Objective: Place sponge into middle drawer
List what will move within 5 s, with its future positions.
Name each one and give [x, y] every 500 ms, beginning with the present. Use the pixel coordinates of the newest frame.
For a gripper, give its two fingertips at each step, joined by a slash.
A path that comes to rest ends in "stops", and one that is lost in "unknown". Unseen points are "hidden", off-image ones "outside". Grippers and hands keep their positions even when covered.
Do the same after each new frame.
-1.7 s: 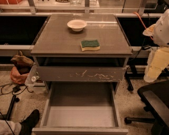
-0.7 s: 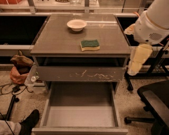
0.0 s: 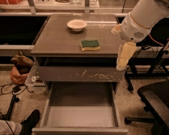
green and yellow sponge: [90, 45] [90, 45] [90, 45] [90, 45] [90, 45] [90, 45] [90, 45] [90, 45] [90, 45] [90, 45] [92, 49]
robot gripper: [112, 31]/[120, 69] [109, 29]/[115, 64] [105, 27]/[112, 59] [102, 28]/[108, 56] [97, 29]/[103, 53] [95, 30]/[100, 53] [91, 31]/[97, 53] [89, 33]/[94, 52] [88, 39]/[92, 50] [89, 39]/[92, 48] [91, 43]/[96, 52]

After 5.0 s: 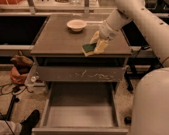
green and yellow sponge: [92, 49] [93, 51] [95, 54] [98, 60] [97, 71] [93, 80] [88, 89] [88, 90] [86, 94] [83, 96] [82, 97]
robot gripper: [91, 43]/[96, 52] [91, 45]/[96, 54] [94, 48]/[98, 59] [97, 53]/[100, 66] [97, 64]/[100, 77] [92, 73]/[94, 86] [87, 83]/[88, 95] [87, 84]/[88, 96] [86, 88]/[86, 99] [84, 91]/[83, 101] [82, 91]/[81, 102]

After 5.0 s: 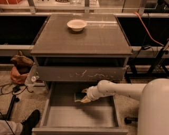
green and yellow sponge: [82, 97] [84, 99] [87, 102] [87, 102] [86, 102] [86, 102] [86, 103] [86, 104] stops
robot gripper: [82, 91]/[81, 102] [85, 94]/[84, 104] [88, 97]/[87, 106] [88, 97]/[86, 106] [87, 97]/[86, 106] [87, 98]/[85, 107] [87, 98]/[85, 107] [88, 96]/[85, 110] [91, 93]/[86, 114] [94, 92]/[88, 115] [96, 94]/[87, 120]

